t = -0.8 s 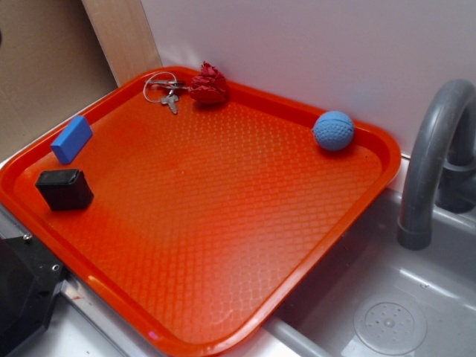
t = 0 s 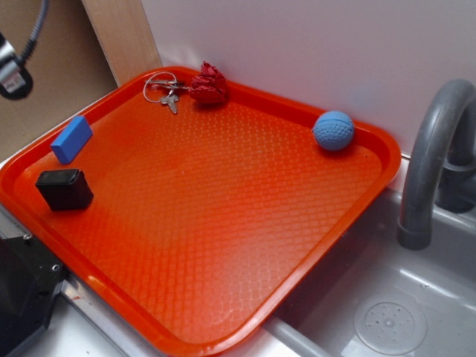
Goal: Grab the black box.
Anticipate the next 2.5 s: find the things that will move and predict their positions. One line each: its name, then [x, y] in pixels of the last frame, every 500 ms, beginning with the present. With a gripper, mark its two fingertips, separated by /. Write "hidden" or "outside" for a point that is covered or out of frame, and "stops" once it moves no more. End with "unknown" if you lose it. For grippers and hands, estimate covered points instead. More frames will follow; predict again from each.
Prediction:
robot's right gripper: [10, 51]/[34, 74] [14, 58]/[39, 81] [36, 116]/[51, 150] [80, 165]/[82, 198] [83, 169]/[86, 193] [103, 68]/[120, 88]

